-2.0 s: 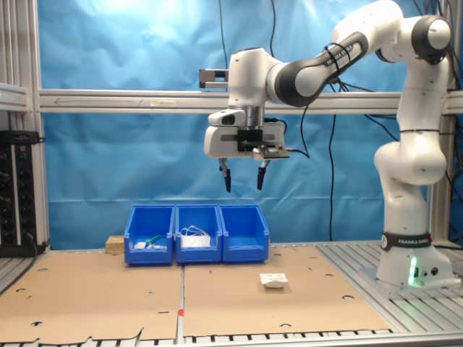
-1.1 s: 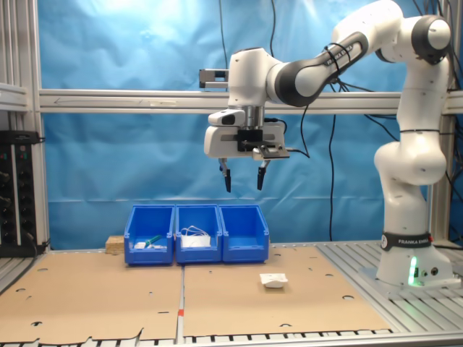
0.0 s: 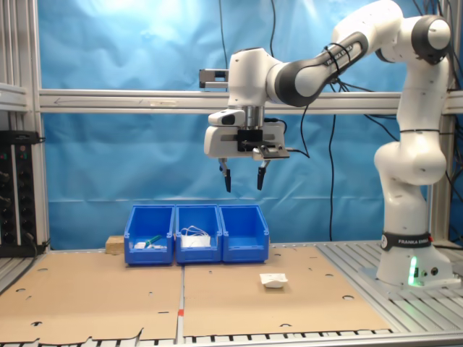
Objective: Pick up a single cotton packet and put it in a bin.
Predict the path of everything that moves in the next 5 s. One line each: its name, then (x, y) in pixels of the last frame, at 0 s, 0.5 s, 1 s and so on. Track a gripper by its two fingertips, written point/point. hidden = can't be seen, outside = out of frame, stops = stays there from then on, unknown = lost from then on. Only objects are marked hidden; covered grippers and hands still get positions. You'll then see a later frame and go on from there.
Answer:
gripper: (229, 192)/(258, 190) (229, 192)/(258, 190) (235, 198)/(264, 194) (262, 215)/(289, 210) (279, 239)/(305, 232) (276, 256)/(302, 250) (274, 272)/(301, 265) (255, 269)/(282, 265) (252, 272)/(279, 267) (259, 275)/(284, 269) (264, 282)/(289, 275)

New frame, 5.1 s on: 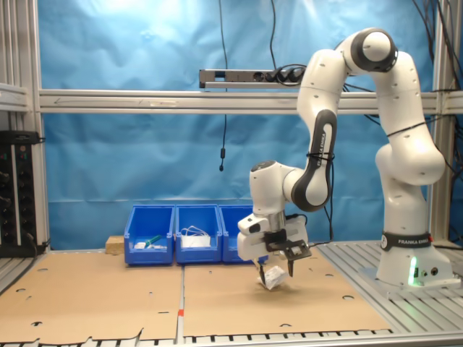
gripper: (264, 283)/(290, 276) (263, 288)/(289, 280) (262, 288)/(288, 281) (262, 287)/(287, 280) (260, 285)/(286, 279) (260, 285)/(286, 279) (260, 285)/(286, 278) (260, 285)/(286, 278) (260, 285)/(286, 278) (260, 285)/(286, 278) (266, 283)/(280, 280)

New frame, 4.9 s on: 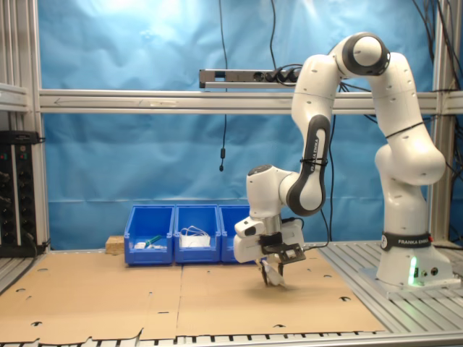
white cotton packet: (273, 275) (269, 267) (265, 260) (260, 252) (247, 220) (240, 200) (239, 186) (242, 186) stops
gripper: (264, 284)/(282, 279) (272, 282)/(275, 281) (272, 282)/(275, 281) (258, 262)/(261, 262) (243, 226)/(246, 226) (238, 209)/(241, 209) (236, 193)/(239, 193) (240, 192)/(243, 192) stops

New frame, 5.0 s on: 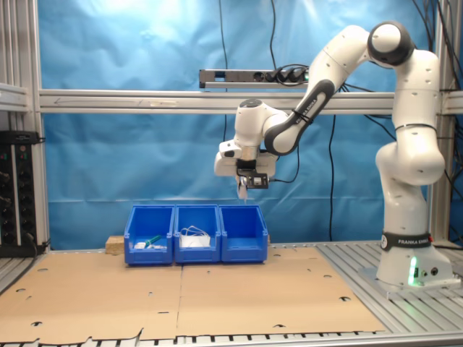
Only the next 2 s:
white cotton packet: (243, 189) (236, 236) stops
gripper: (240, 196)/(243, 196) (240, 195)/(243, 195) (230, 195)/(253, 196) stops

